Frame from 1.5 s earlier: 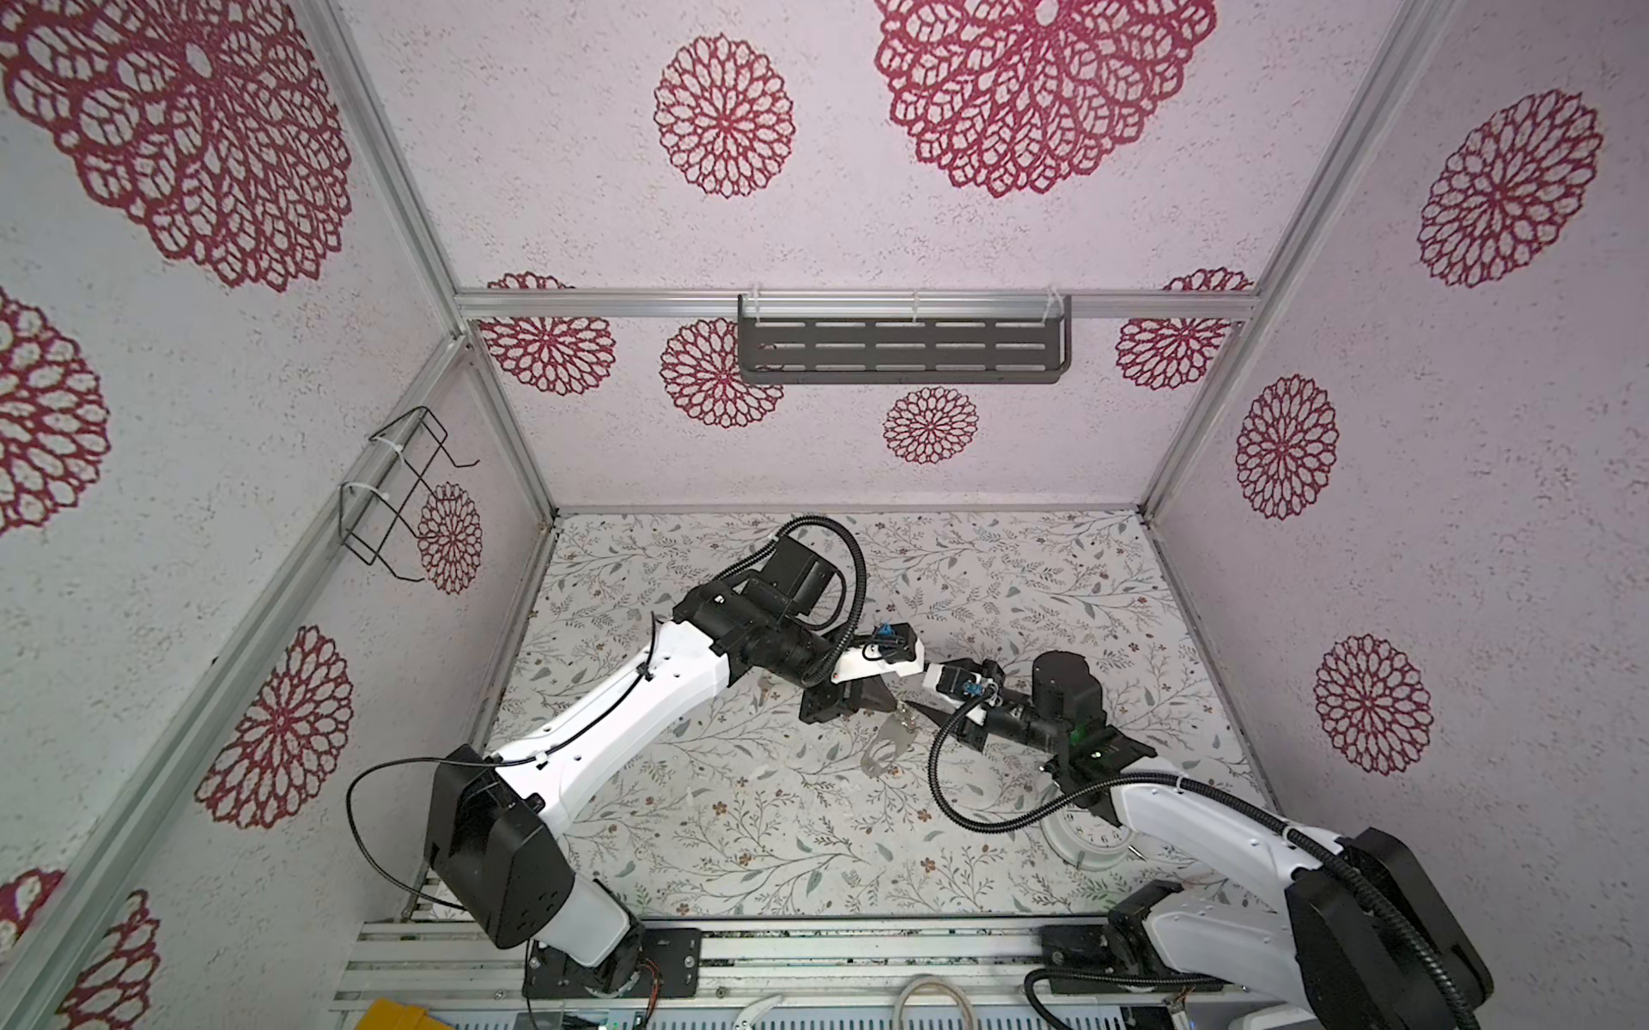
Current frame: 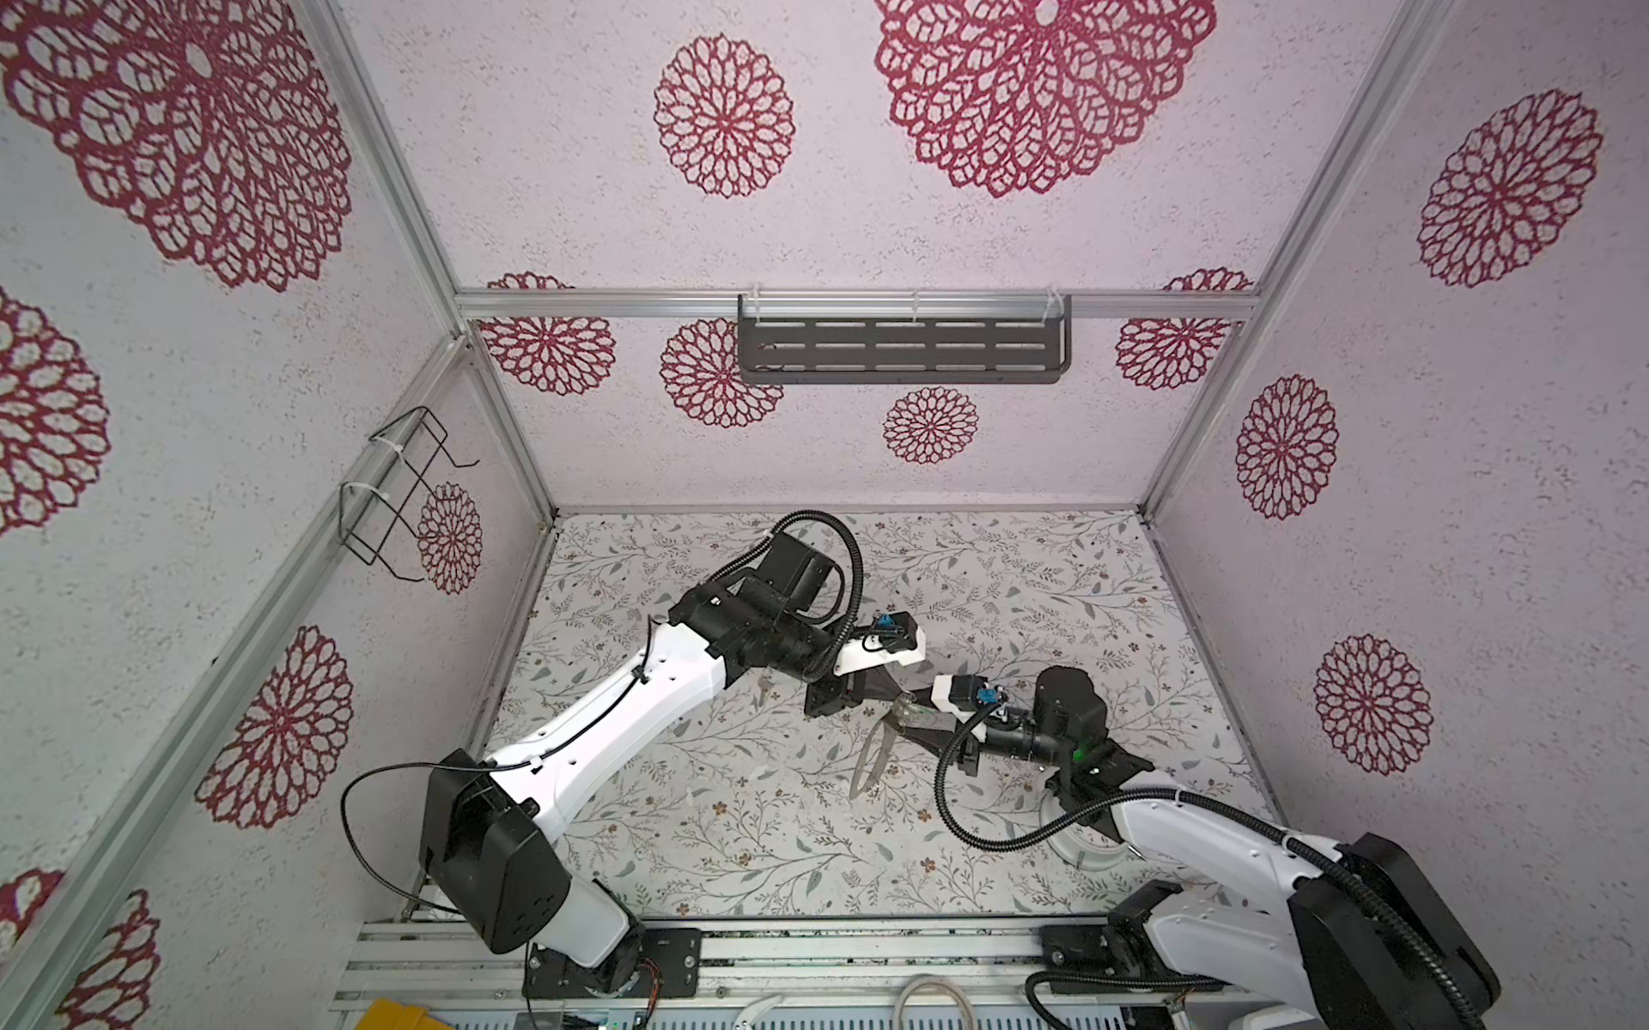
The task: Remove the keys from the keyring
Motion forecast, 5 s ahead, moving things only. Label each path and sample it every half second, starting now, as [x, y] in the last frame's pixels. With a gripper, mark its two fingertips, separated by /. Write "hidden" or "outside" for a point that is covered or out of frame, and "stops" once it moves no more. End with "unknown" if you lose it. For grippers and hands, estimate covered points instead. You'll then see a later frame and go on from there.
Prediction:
metal keyring with keys: [879, 744] [891, 718] [894, 713] [894, 713] [894, 712] [897, 701] [899, 690] [899, 685] stops
robot's left gripper: [897, 695]/[897, 695] [898, 692]/[898, 692] [898, 688]/[898, 688] [897, 684]/[897, 684] [895, 683]/[895, 683] [891, 676]/[891, 676] [886, 657]/[886, 657] [886, 654]/[886, 654] [887, 649]/[887, 649] [890, 653]/[890, 653] [884, 640]/[884, 640]
robot's right gripper: [893, 728]/[900, 698] [893, 713]/[901, 686] [902, 706]/[909, 685] [902, 708]/[908, 691] [902, 699]/[903, 697] [904, 689]/[905, 687] [911, 672]/[912, 670] [919, 664]/[921, 662] [920, 648]/[921, 646] [912, 656]/[913, 654] [907, 660]/[908, 658]

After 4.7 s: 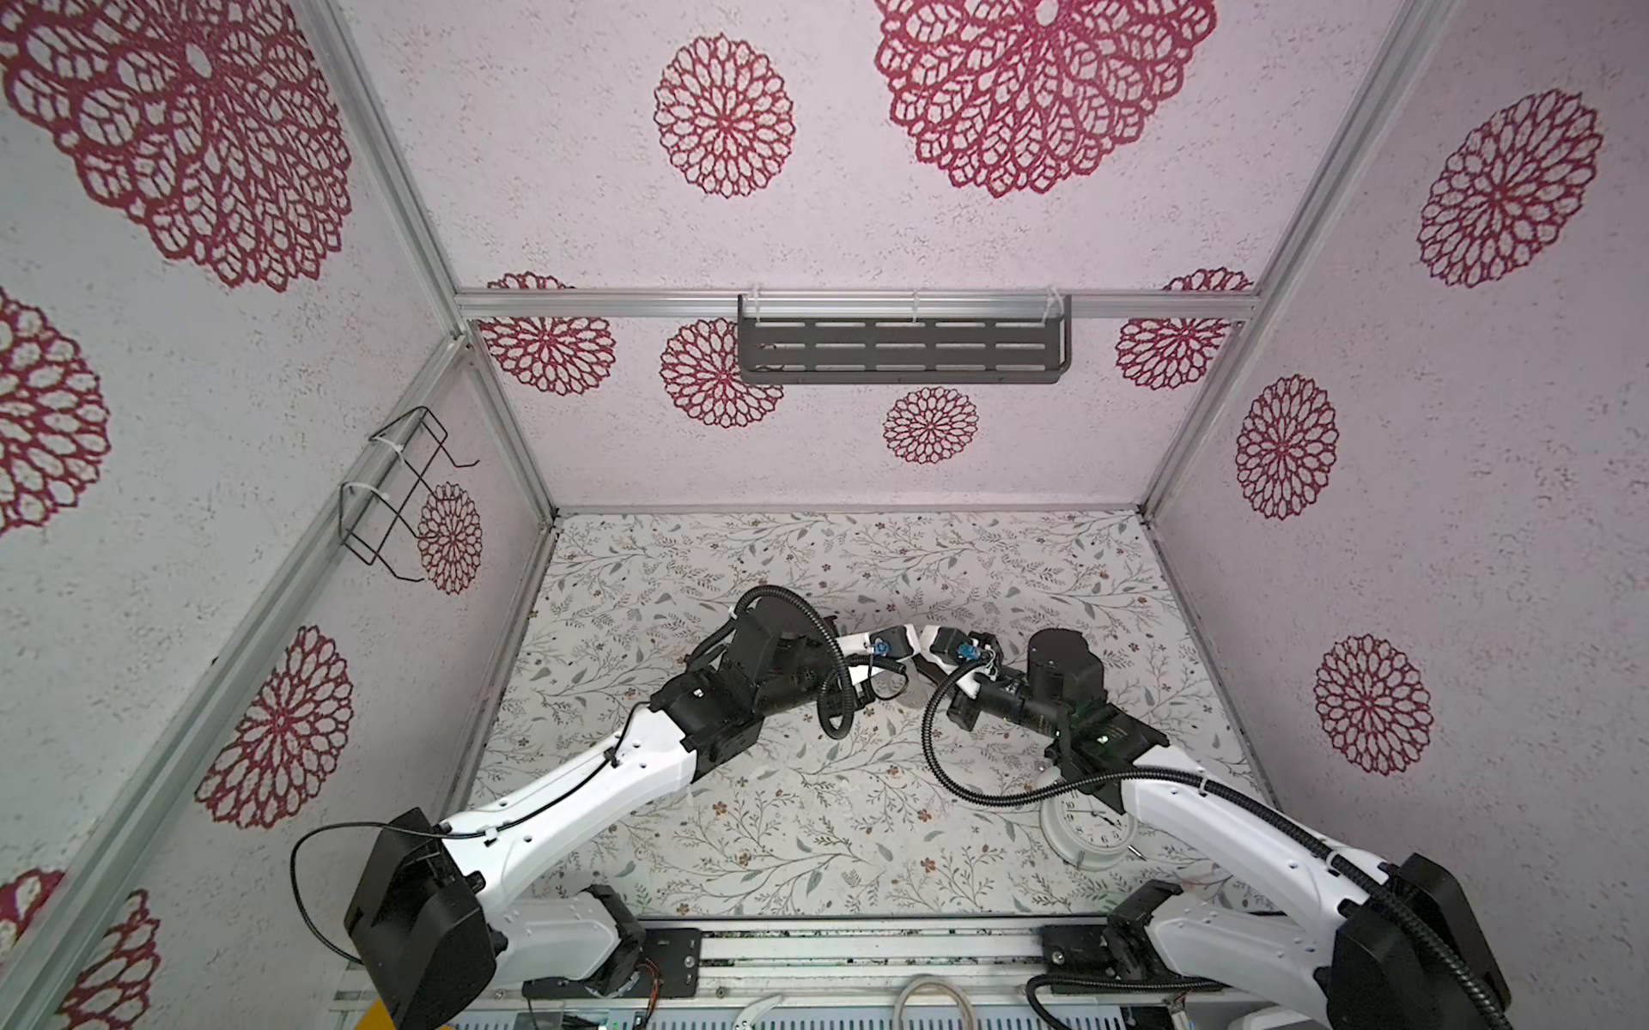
metal keyring with keys: [899, 677] [899, 675] [901, 671] [902, 669] [902, 665] [906, 656] [909, 650] [914, 647] [915, 646] [914, 638] [910, 633]
robot's left gripper: [891, 649]/[891, 649] [881, 638]/[881, 638] [882, 637]/[882, 637] [881, 636]/[881, 636] [883, 633]/[883, 633] [882, 615]/[882, 615] stops

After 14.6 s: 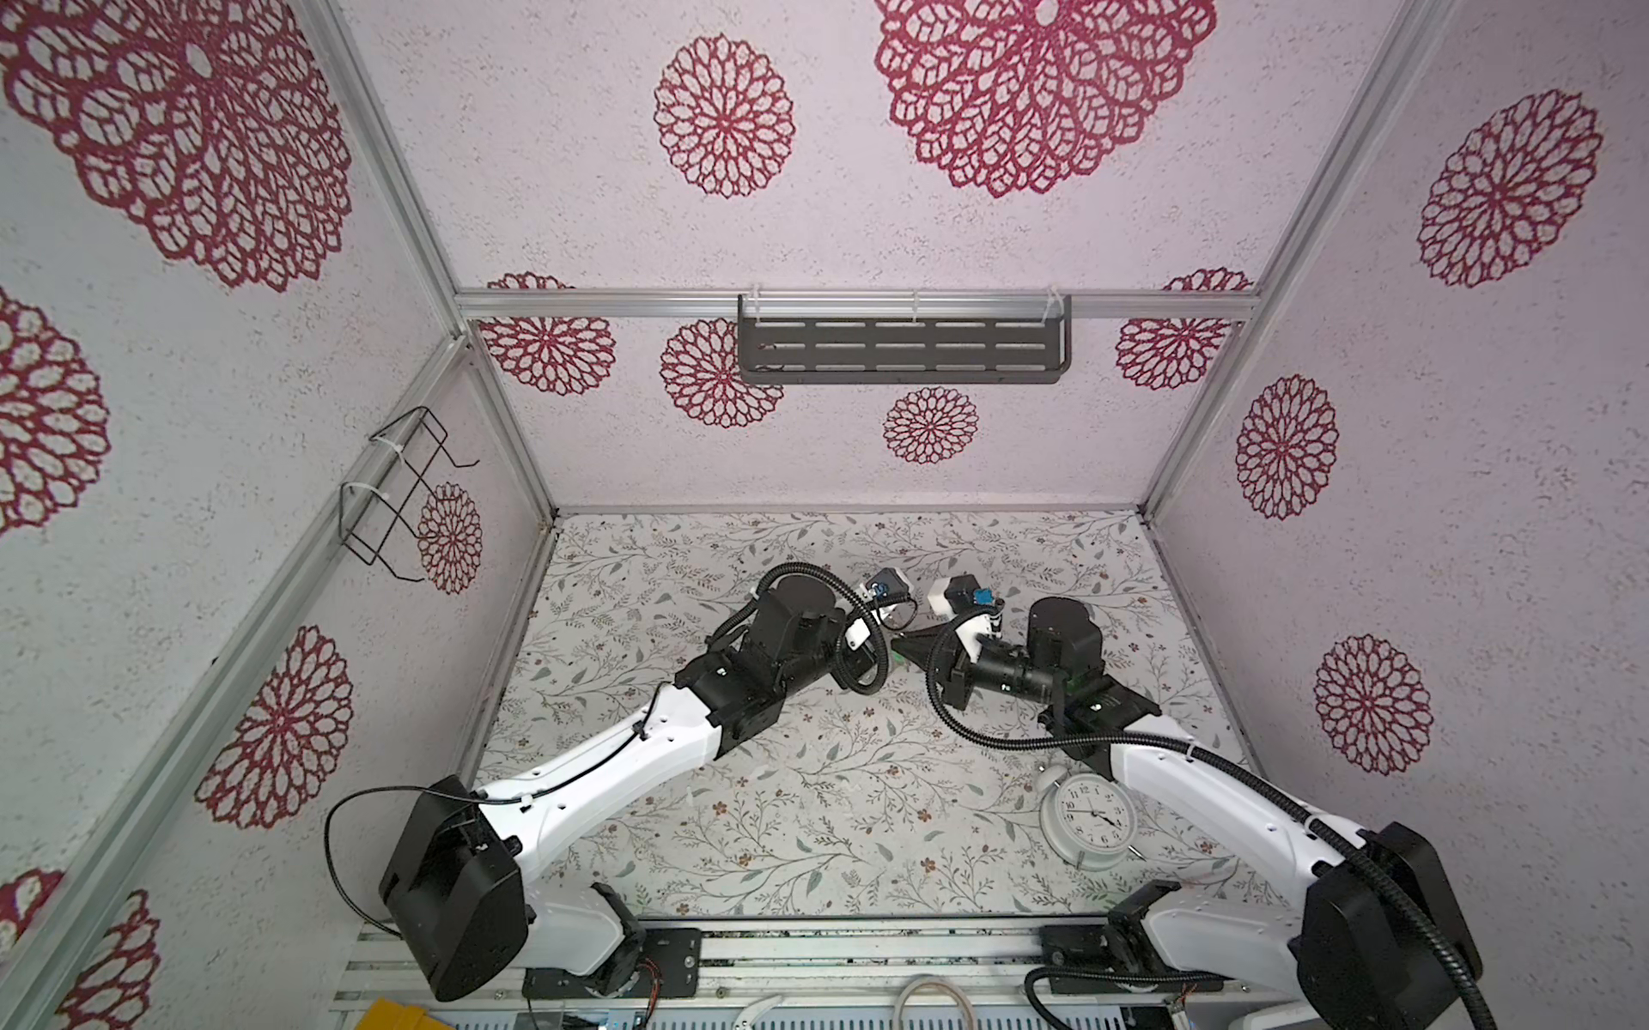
metal keyring with keys: [891, 644] [889, 651] [891, 680] stops
robot's left gripper: [878, 610]/[878, 610] [873, 611]/[873, 611] [850, 599]/[865, 616] [852, 634]/[869, 662] [868, 658]/[879, 681] [874, 654]/[885, 672] [877, 651]/[884, 661] [871, 643]/[882, 660] [876, 648]/[882, 657] stops

